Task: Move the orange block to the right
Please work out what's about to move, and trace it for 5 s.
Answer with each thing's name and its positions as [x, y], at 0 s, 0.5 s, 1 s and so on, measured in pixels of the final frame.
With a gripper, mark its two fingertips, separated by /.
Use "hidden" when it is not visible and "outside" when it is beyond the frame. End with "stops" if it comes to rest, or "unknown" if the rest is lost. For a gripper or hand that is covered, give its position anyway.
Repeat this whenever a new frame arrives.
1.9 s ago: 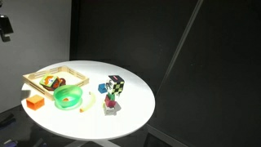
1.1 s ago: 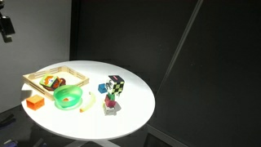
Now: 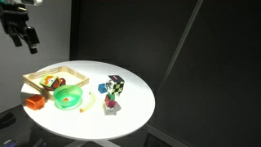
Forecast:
gripper: [34, 54]/[20, 47] [44, 59]/[31, 52] [50, 66]/[37, 59] [49, 75]/[36, 69] [48, 78]/[36, 72] [47, 79]/[35, 72] [45, 84]/[32, 77] [45, 87]/[32, 80] [45, 93]/[32, 86] [44, 96]/[31, 90] [41, 97]/[28, 91]

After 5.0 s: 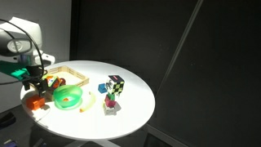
orange block: [35, 102] [35, 102] [35, 102] [35, 102] [35, 102] [35, 102] [35, 103] [34, 99] [36, 93] [43, 88] [52, 88]
gripper: [41, 97]/[28, 91] [40, 98]/[27, 92] [41, 100]/[27, 94] [41, 102]/[28, 96] [41, 104]/[27, 98] [38, 104]/[31, 101] [38, 104]/[31, 101] [36, 100]/[28, 97] [37, 93]/[30, 90] [43, 88]/[38, 85] [51, 87]/[48, 83]

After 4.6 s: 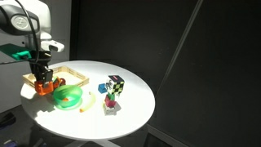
orange block: [44, 87] [54, 89] [64, 90] [72, 94] [78, 98] [84, 103] [87, 107] [90, 111] [90, 116] [90, 121] [88, 124]
gripper: [45, 88]/[39, 84] [53, 88]/[50, 83] [63, 91]/[61, 86] [71, 95]/[69, 90] [77, 100]/[75, 94] [83, 104]/[81, 99] [87, 108]/[85, 103] [89, 113]/[87, 107] [89, 117]/[88, 111] [89, 123]/[87, 116] [88, 124]/[87, 117]

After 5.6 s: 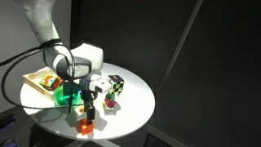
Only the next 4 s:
gripper: [89, 124]/[86, 112] [88, 117]/[83, 106] [84, 109]/[76, 100] [76, 102]/[66, 93] [69, 95]/[58, 87] [62, 87]/[50, 80] [55, 81]/[41, 74] [46, 78]/[32, 71] [45, 78]/[31, 71]

